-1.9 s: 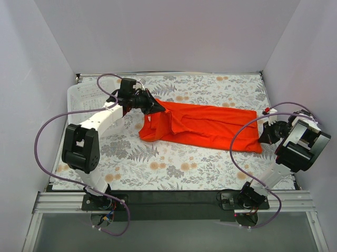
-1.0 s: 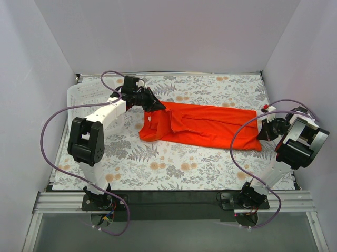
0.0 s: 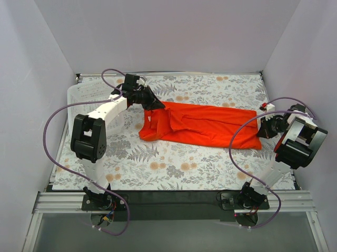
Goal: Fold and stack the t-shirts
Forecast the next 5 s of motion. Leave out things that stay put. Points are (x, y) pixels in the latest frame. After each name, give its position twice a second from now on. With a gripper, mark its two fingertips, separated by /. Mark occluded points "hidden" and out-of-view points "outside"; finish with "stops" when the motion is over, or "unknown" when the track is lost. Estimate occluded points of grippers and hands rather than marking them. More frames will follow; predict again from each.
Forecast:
robot's left gripper: (164, 107)/(165, 106) (163, 106)/(164, 105) (163, 106)/(165, 104) (166, 101)/(167, 100) (166, 101)/(167, 100) (166, 102)/(167, 101) (166, 99)/(168, 98) (168, 100)/(169, 98) (169, 97)/(170, 96) (160, 96)/(169, 91) (143, 124)/(154, 123)
robot's right gripper: (257, 135)/(257, 135) (256, 134)/(257, 134) (256, 132)/(259, 130) (257, 125)/(263, 122) (222, 135)/(223, 133) (199, 138)/(200, 137) (198, 140)/(199, 139) (198, 139)/(198, 138) (198, 139)/(198, 138) (197, 140)/(198, 138) (195, 134)/(196, 128)

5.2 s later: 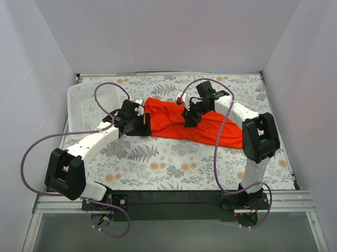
robot's left gripper: (139, 134)/(151, 134) (140, 131)/(148, 132) (139, 132)/(147, 134) (142, 134)/(144, 135) (140, 133)/(142, 133) (140, 131)/(142, 131) (141, 129)/(143, 130) (141, 129)/(143, 130) (141, 130)/(143, 130) (142, 133)/(144, 133) (143, 134)/(145, 135)
robot's right gripper: (185, 127)/(186, 121) (180, 126)/(182, 120) (175, 126)/(176, 120) (175, 122)/(176, 121) (181, 113)/(181, 112) (189, 110)/(189, 110) (191, 110)/(192, 109) (198, 108)/(201, 106) (188, 110)/(192, 105) (217, 119)/(222, 114) (253, 139)/(259, 136)

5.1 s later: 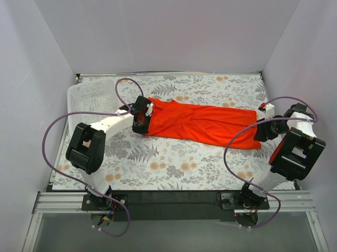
robot's left gripper: (143, 134)/(145, 135) (143, 136)/(145, 136) (142, 137)/(144, 137) (142, 137)/(144, 138) (141, 138)/(144, 138) (140, 138)/(142, 138) (140, 138)/(142, 138) (139, 127)/(147, 128) (140, 128)/(149, 127) (136, 136)/(143, 135) (138, 141)/(143, 140)
robot's right gripper: (254, 139)/(260, 136) (255, 132)/(260, 130) (254, 131)/(259, 130) (255, 133)/(258, 133) (257, 133)/(258, 133) (261, 131)/(262, 131) (260, 129)/(261, 129) (261, 126)/(267, 125) (254, 135)/(261, 133) (252, 141)/(259, 139) (254, 143)/(261, 142)

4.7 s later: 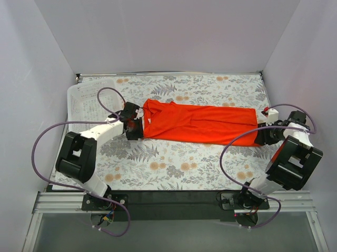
robot's left gripper: (137, 139)/(143, 138) (139, 139)/(143, 138) (141, 138)/(143, 138) (143, 136)/(145, 136) (143, 137)/(145, 137) (143, 136)/(145, 136) (137, 135)/(139, 136) (139, 137)/(141, 139) (140, 120)/(153, 124) (142, 110)/(151, 109) (149, 111)/(151, 110)
robot's right gripper: (255, 142)/(261, 140) (254, 144)/(260, 142) (253, 144)/(259, 143) (253, 145)/(260, 144) (259, 141)/(266, 140) (259, 144)/(262, 144) (264, 139)/(265, 139) (265, 138)/(266, 138) (265, 139)/(265, 139) stops

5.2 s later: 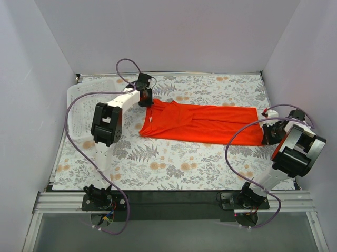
orange-red t-shirt: (201, 123) (200, 120) (200, 119) (200, 119) (200, 119) (199, 118) (197, 117) (194, 115) (198, 118) (210, 125) (210, 125)
robot's left gripper: (148, 106)/(150, 106) (148, 95)/(153, 94) (138, 94)/(152, 93) (138, 130)/(148, 124) (145, 129)/(153, 123) (143, 116)/(145, 115) (136, 97)/(145, 94) (138, 104)/(149, 102) (145, 134)/(154, 132) (170, 152)/(179, 153) (197, 164)/(207, 165)
robot's right gripper: (263, 143)/(264, 143) (259, 152)/(264, 150) (265, 127)/(274, 124) (251, 113)/(258, 109) (249, 115)/(255, 113) (247, 119)/(253, 116) (240, 116)/(246, 113) (231, 119)/(236, 116) (238, 121)/(238, 120) (254, 138)/(257, 137) (261, 129)/(269, 126)

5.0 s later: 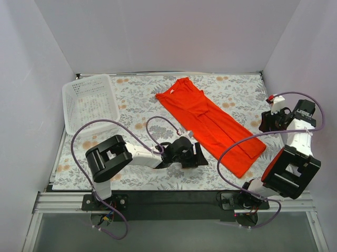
orange-red t-shirt: (210, 125) (210, 125) (210, 125) (204, 129) (195, 132) (191, 132) (191, 132) (191, 132) (189, 130) stops
robot's left gripper: (197, 165)/(208, 164) (209, 161)/(217, 158) (214, 159)/(219, 157) (206, 161)/(208, 160) (173, 160)/(175, 159) (161, 164)/(167, 161) (158, 121)/(164, 117) (164, 104)/(169, 101) (160, 99)/(162, 98) (151, 100)/(158, 97) (161, 127)/(169, 146)
robot's right gripper: (260, 128)/(268, 125) (254, 130)/(263, 128) (254, 129)/(263, 126) (255, 128)/(264, 126) (246, 136)/(254, 133) (226, 145)/(230, 138) (222, 130)/(226, 126) (221, 128)/(226, 125) (221, 128)/(226, 124) (219, 135)/(223, 127) (215, 173)/(208, 154)

